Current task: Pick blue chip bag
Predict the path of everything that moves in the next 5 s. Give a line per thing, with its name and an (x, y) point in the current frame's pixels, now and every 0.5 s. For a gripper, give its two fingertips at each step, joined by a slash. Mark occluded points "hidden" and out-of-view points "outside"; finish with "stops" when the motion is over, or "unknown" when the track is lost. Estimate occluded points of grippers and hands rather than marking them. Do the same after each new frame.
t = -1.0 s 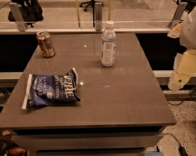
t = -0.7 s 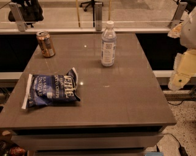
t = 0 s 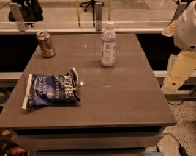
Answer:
robot gripper with yellow fingers: (168, 92)/(164, 34) (144, 94)/(139, 34) (119, 97)/(115, 34) (95, 100)/(94, 36) (76, 101)/(77, 38) (64, 102)/(67, 42) (58, 105)/(62, 48) (55, 108)/(58, 52) (53, 108)/(56, 56) (56, 106)/(58, 62) (58, 101)/(58, 69)

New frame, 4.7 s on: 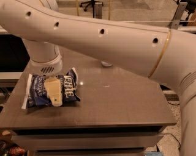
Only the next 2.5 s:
blue chip bag: (51, 90) (52, 87) (53, 85) (51, 78) (46, 67) (40, 58)
robot gripper with yellow fingers: (57, 105)/(59, 65) (58, 98)/(58, 71) (58, 92)/(58, 78) (57, 85)/(56, 71) (52, 73)/(51, 59) (48, 65)/(47, 50)

